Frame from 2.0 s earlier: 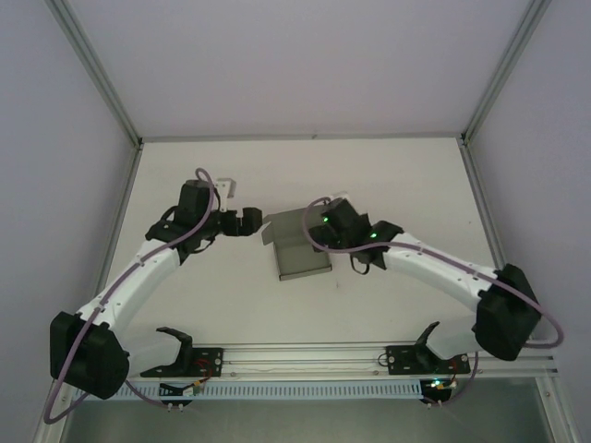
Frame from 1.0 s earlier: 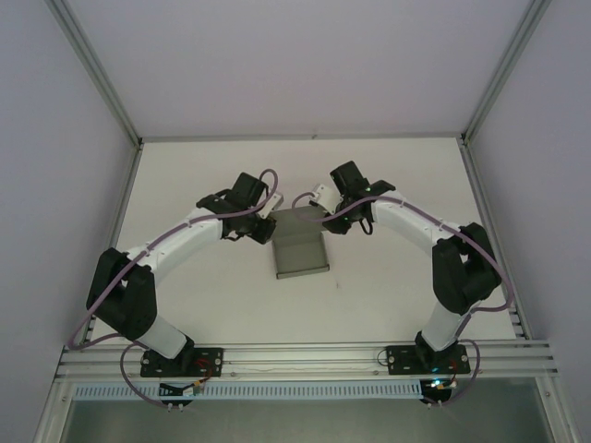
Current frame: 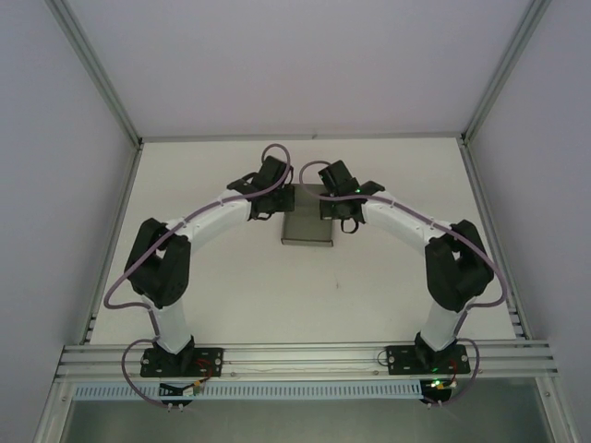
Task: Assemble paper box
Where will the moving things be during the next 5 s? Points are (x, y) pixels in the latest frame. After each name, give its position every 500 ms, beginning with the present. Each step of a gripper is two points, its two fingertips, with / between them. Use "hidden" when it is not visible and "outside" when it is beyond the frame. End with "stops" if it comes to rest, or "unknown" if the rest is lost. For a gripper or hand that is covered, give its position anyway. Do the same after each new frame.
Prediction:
grey paper box: (308, 215) (308, 214) (308, 225) (306, 232) (300, 242) (298, 249) (298, 252) stops
robot's left gripper: (286, 196)/(286, 196) (288, 204)/(288, 204) (281, 210)/(294, 211) (249, 199)/(281, 194) (262, 223)/(286, 215) (265, 236)/(284, 227) (268, 238)/(286, 233) (276, 234)/(288, 231) (275, 234)/(287, 233) (262, 233)/(287, 230) (262, 247)/(276, 242)
robot's right gripper: (333, 205)/(333, 205) (333, 210)/(333, 211) (333, 218)/(333, 218) (330, 221)/(331, 221) (322, 225)/(323, 225) (317, 237)/(323, 237) (324, 258)/(346, 255) (329, 262)/(361, 259) (313, 255)/(342, 253) (314, 259)/(337, 259) (314, 257)/(337, 258)

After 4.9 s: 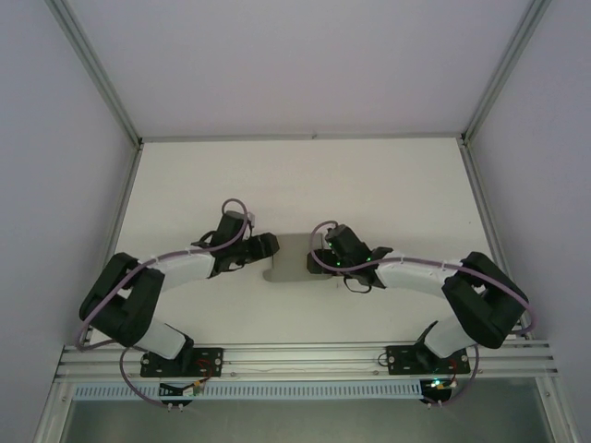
grey paper box: (299, 258) (301, 248) (303, 243) (311, 233) (324, 223) (333, 219) (332, 222) (321, 233) (316, 246) (319, 250) (319, 250)
robot's left gripper: (259, 245)/(276, 241) (273, 238)/(276, 235) (276, 237)/(278, 234) (272, 218)/(282, 209) (280, 203)/(308, 228) (303, 211)/(318, 238) (309, 219)/(316, 231) (297, 225)/(302, 238) (298, 241)/(302, 256) stops
robot's right gripper: (314, 258)/(337, 259) (318, 244)/(342, 250) (311, 236)/(324, 244) (316, 224)/(325, 229) (350, 200)/(358, 211) (344, 215)/(351, 227) (342, 210)/(352, 227) (359, 197)/(385, 200) (349, 217)/(369, 207) (346, 229)/(356, 219) (346, 232)/(348, 231)

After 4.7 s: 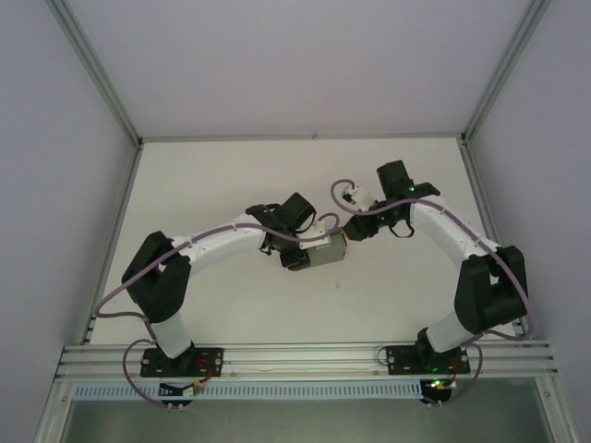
robot's left gripper: (301, 243)/(305, 258) (302, 242)/(305, 257) (302, 240)/(306, 255) (298, 227)/(309, 257) (266, 226)/(286, 239) (276, 234)/(286, 239) (281, 235)/(283, 236) (281, 234)/(282, 234) (281, 236)/(281, 236) (284, 242)/(284, 242) (285, 244)/(286, 244)
robot's right gripper: (345, 231)/(352, 224) (345, 230)/(346, 230) (347, 229)/(347, 229) (344, 229)/(344, 229) (344, 231)/(344, 231) (343, 232)/(343, 232) (342, 232)/(343, 232) (339, 233)/(339, 233) (337, 234)/(338, 233) (338, 236)/(341, 236) (327, 241)/(353, 238)

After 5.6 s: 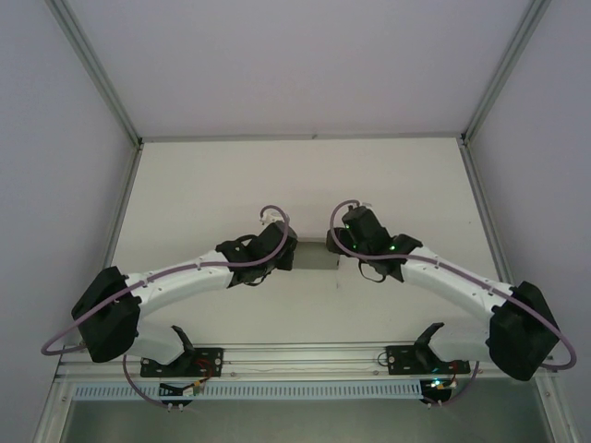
grey paper box: (312, 253) (312, 254) (312, 254) (311, 254) (312, 253) (313, 254) (313, 253) (313, 247) (311, 236) (312, 244) (312, 246)
robot's left gripper: (283, 244)/(286, 245) (268, 244)/(294, 254) (268, 243)/(293, 246) (288, 248)/(290, 247) (285, 245)/(292, 244) (266, 227)/(297, 229) (213, 228)/(248, 225) (206, 233)/(241, 229) (197, 232)/(232, 226) (192, 228)/(227, 220) (163, 217)/(196, 205)
robot's right gripper: (335, 235)/(354, 237) (333, 235)/(348, 237) (334, 237)/(348, 239) (339, 241)/(343, 242) (340, 239)/(345, 241) (325, 227)/(357, 222) (310, 253)/(318, 221) (314, 250)/(315, 229) (315, 238)/(316, 218) (316, 276)/(321, 243) (369, 209)/(403, 199)

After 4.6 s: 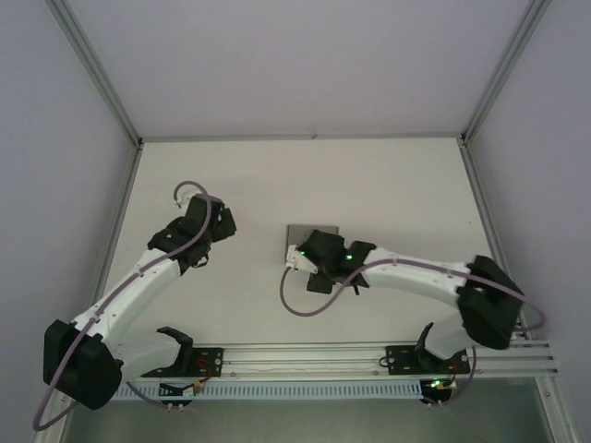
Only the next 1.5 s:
robot's left gripper: (186, 223)/(221, 214) (166, 220)/(198, 210) (182, 225)/(212, 220) (183, 218)/(214, 214)
robot's right gripper: (316, 274)/(324, 240) (381, 211)/(415, 206) (382, 214)/(413, 212) (393, 208)/(422, 211)

